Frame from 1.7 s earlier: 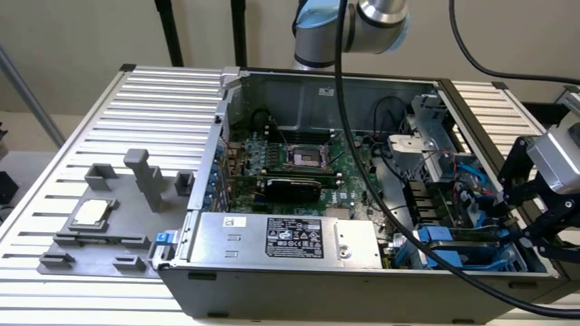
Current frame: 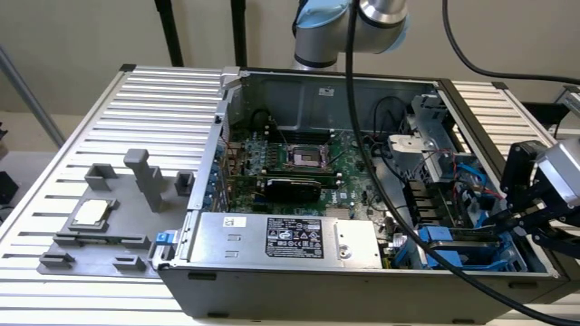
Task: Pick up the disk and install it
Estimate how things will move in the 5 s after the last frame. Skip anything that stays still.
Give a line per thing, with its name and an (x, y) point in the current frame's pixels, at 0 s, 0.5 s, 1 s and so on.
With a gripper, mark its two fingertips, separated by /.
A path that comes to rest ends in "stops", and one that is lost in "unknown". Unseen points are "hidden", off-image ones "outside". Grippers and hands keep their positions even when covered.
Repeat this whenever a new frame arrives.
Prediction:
gripper: (495, 218)/(501, 229) (496, 220)/(499, 226) (495, 220)/(498, 226) (483, 220)/(486, 225) (476, 220)/(479, 225) (477, 223)/(480, 229) (477, 227)/(479, 232) stops

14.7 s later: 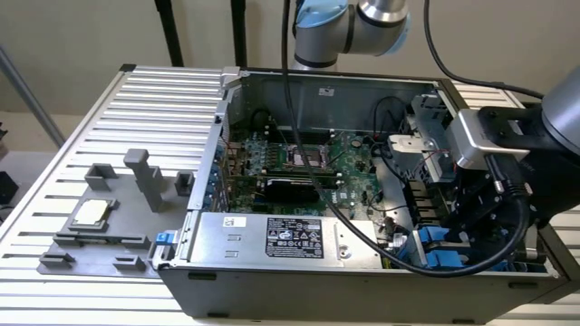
gripper: (452, 225)/(456, 236) (444, 224)/(448, 236) (444, 224)/(448, 236) (444, 224)/(448, 236) (444, 224)/(448, 236) (444, 224)/(448, 236) (447, 218)/(451, 230) (457, 207)/(461, 219) (469, 199)/(474, 212) (471, 190)/(478, 208) (474, 185)/(481, 202)

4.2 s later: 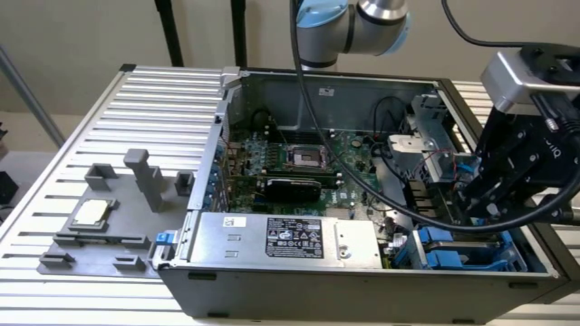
gripper: (471, 197)/(476, 209) (472, 188)/(478, 206) (476, 183)/(483, 200) (479, 182)/(485, 199) (478, 185)/(485, 202) (478, 186)/(485, 202) (480, 192)/(482, 197) (479, 193)/(481, 198) (473, 195)/(475, 199) (472, 200)/(474, 205) (471, 207)/(473, 212)

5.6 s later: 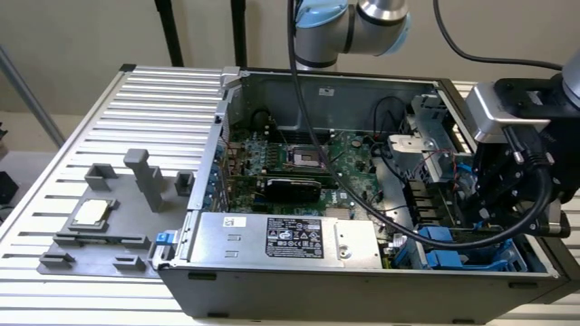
gripper: (471, 208)/(472, 213) (469, 214)/(471, 219) (467, 217)/(469, 222) (467, 218)/(469, 223) (466, 219)/(468, 224) stops

